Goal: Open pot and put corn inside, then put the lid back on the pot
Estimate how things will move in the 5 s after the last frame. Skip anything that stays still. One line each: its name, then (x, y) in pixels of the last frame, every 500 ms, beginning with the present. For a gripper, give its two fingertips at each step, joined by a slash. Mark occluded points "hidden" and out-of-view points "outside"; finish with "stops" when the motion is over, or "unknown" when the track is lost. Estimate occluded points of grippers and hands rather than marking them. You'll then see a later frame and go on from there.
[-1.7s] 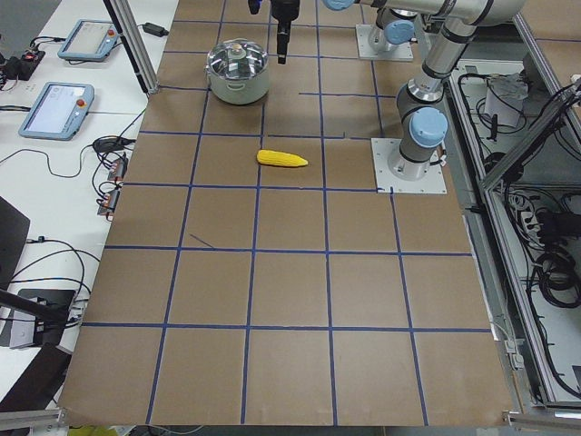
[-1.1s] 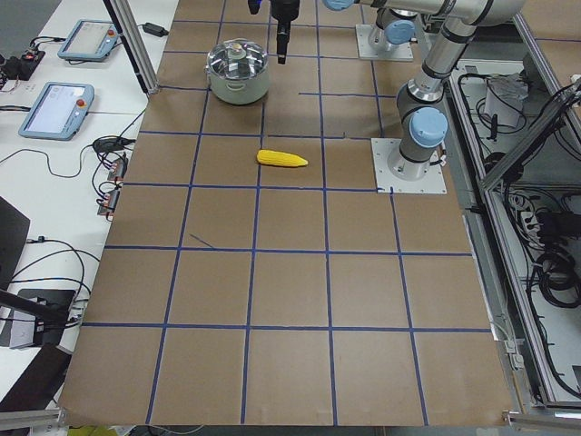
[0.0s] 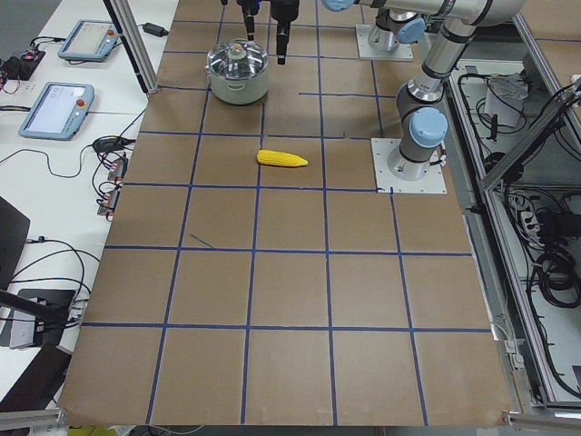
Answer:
glass pot lid: (237, 58) (237, 58) (237, 58) (237, 58) (237, 58) (237, 58) (237, 58) (237, 58) (237, 57) (237, 56) (236, 30)
robot's right gripper: (253, 40)/(251, 27) (247, 48)/(242, 35) (242, 50)/(242, 37) (237, 52)/(239, 39) (235, 55)/(237, 42) (239, 59)/(239, 45) (239, 60)/(238, 47) (237, 61)/(236, 48) (237, 59)/(236, 49) (237, 58)/(236, 50) (237, 42)/(236, 34)

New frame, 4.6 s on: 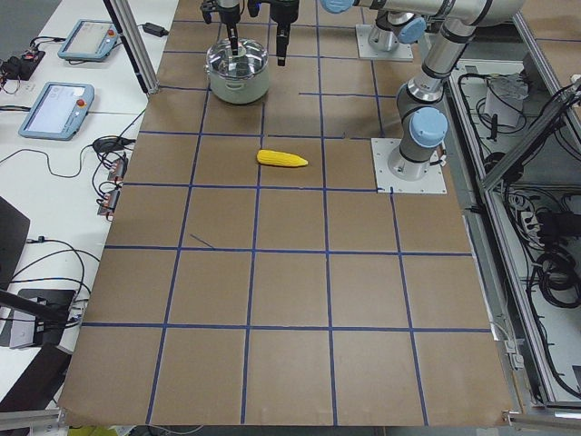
glass pot lid: (237, 56) (236, 25) hidden hidden hidden hidden hidden hidden hidden hidden hidden
yellow corn cob: (281, 159) (281, 159) (281, 159) (281, 159) (281, 159) (276, 143) (271, 126) (254, 88) (239, 60) (234, 56) (234, 64)
robot's left gripper: (281, 66)/(284, 48) (281, 73)/(283, 54) (278, 112)/(283, 92) (273, 141)/(279, 123) (271, 161)/(276, 143) (272, 167)/(275, 155) (268, 147)/(270, 140) (247, 97)/(248, 92) (228, 60)/(230, 55) (225, 61)/(227, 56) (223, 63)/(227, 55)
robot's right gripper: (237, 57)/(236, 50) (237, 36)/(236, 29) outside outside stops

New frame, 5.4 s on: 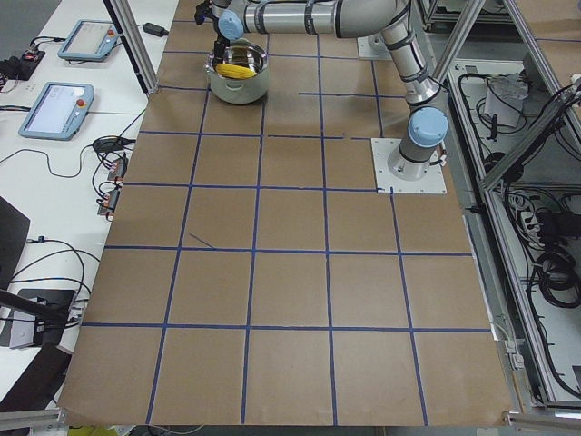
glass pot lid: hidden hidden hidden (245, 47) (244, 52) (244, 58) (243, 60) (241, 60) (239, 59) stops
robot's left gripper: (221, 62)/(227, 47) (226, 64)/(231, 48) (251, 77)/(252, 59) (265, 76)/(265, 59) (266, 71)/(267, 52) stops
robot's right gripper: outside outside (236, 23)/(235, 16) (247, 48)/(247, 40) (248, 53)/(248, 46) (245, 57)/(244, 49) (242, 60)/(241, 53) (241, 61)/(240, 53) (237, 58)/(236, 51) stops

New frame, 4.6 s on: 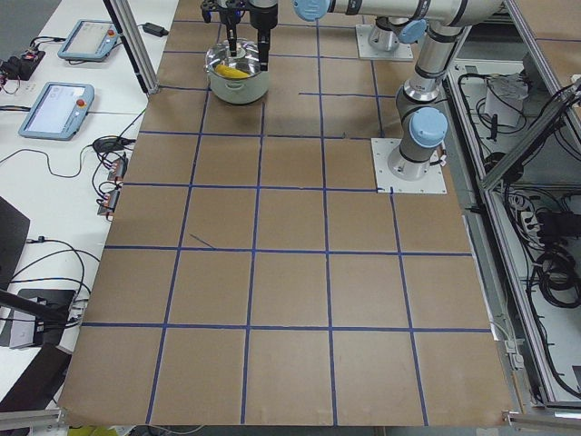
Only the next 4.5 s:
robot's right gripper: (236, 58)/(235, 51) (236, 59)/(236, 51) (236, 58)/(236, 50) (236, 58)/(236, 50) (236, 58)/(236, 50) (236, 59)/(236, 47) (235, 54)/(234, 40) (232, 23)/(231, 9) outside outside

